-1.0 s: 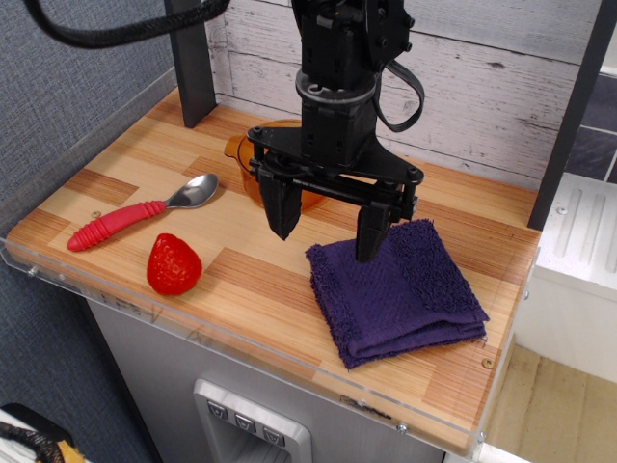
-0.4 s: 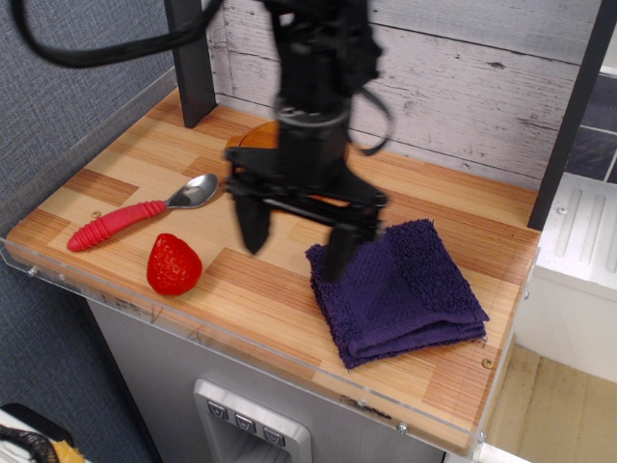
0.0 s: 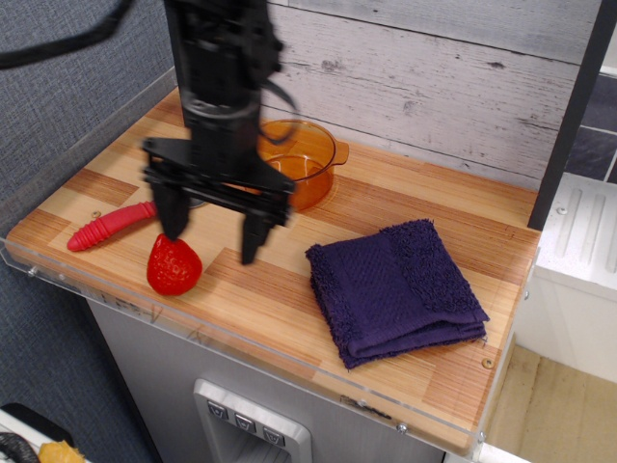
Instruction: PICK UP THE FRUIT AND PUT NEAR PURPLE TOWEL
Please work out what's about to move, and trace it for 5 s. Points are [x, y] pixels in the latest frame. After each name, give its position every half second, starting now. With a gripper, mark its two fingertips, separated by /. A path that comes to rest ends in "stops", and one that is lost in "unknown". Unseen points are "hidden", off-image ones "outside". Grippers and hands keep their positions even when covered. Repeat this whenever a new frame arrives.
red strawberry: [174, 265] [174, 265] [174, 265] [172, 265] [169, 265] [192, 262] [231, 251] [312, 254] [370, 259] [386, 269] [377, 270]
black robot gripper: [173, 238]/[247, 263] [150, 240]/[222, 262] [128, 241]/[197, 260] [131, 264]/[194, 283] [137, 281]/[194, 299] [159, 276]/[218, 297] [197, 264]/[259, 287] [276, 267]/[339, 291] [335, 271]/[396, 297] [347, 278]/[415, 304] [338, 265]/[411, 291]

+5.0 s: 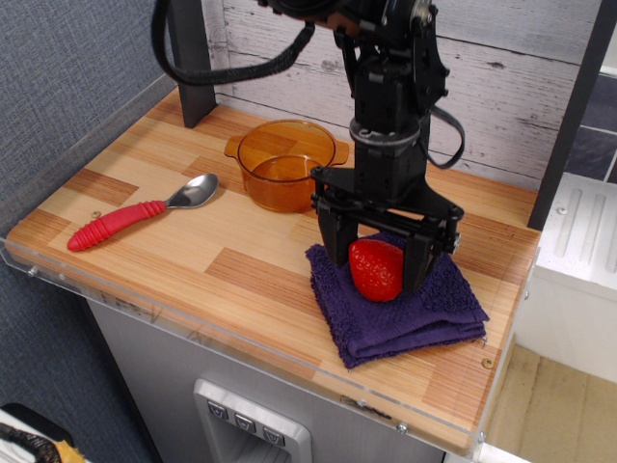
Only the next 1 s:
black robot gripper: [338, 265]/[411, 291] [329, 238]/[403, 260] [288, 184]/[362, 198]

